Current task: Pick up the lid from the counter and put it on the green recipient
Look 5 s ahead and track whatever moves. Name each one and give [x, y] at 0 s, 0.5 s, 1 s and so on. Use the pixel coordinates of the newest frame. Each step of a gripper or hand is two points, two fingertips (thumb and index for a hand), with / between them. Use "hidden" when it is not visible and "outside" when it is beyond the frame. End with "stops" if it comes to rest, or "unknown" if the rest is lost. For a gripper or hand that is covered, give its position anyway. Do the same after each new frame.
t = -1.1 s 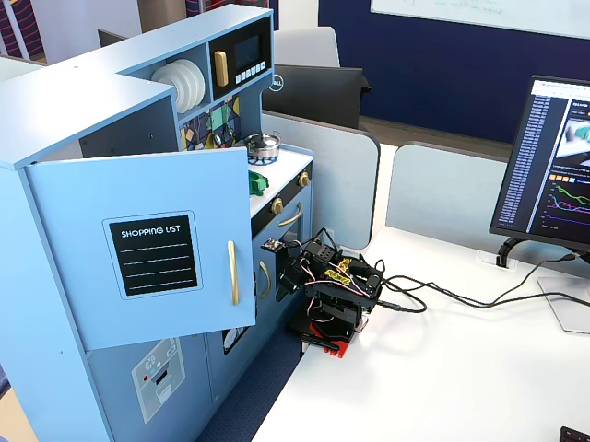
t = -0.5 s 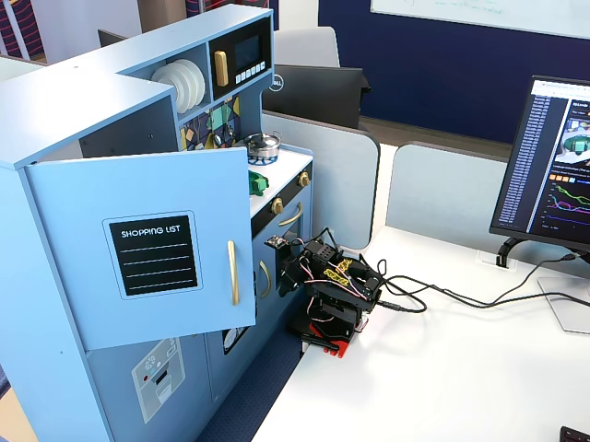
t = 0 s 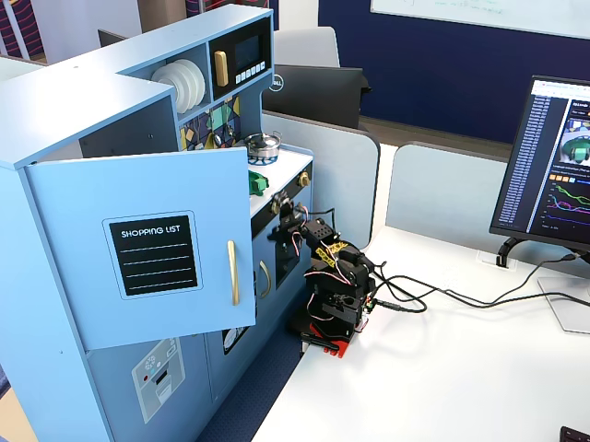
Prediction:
green lid: [242, 181] [242, 181] [242, 181] [242, 181] [242, 181] [238, 173] [225, 158] [207, 151] hidden hidden hidden
black robot gripper: [267, 239]/[270, 236] [256, 208]/[259, 205] [251, 198]/[258, 195] [244, 188]/[259, 182] [240, 187]/[252, 179] [238, 178]/[245, 173] [230, 164]/[237, 158] [218, 160]/[224, 155] [212, 169]/[218, 165] [210, 174]/[217, 169] [207, 178]/[215, 172]

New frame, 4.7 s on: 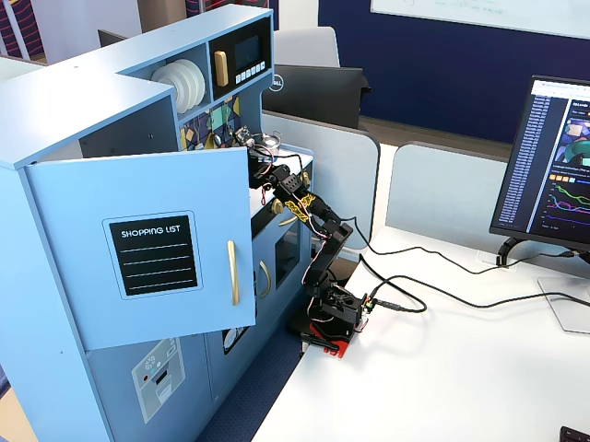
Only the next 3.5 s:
black robot gripper: [210, 175]/[217, 170] [206, 180]/[214, 173] [206, 180]/[220, 168] [230, 211]/[240, 202] [254, 241]/[260, 235] [272, 289]/[275, 287] [278, 301]/[281, 299] [278, 301]/[281, 299]
human hand: outside outside outside outside outside [544, 42]/[551, 38] [535, 12]/[540, 9] [534, 16]/[538, 14]

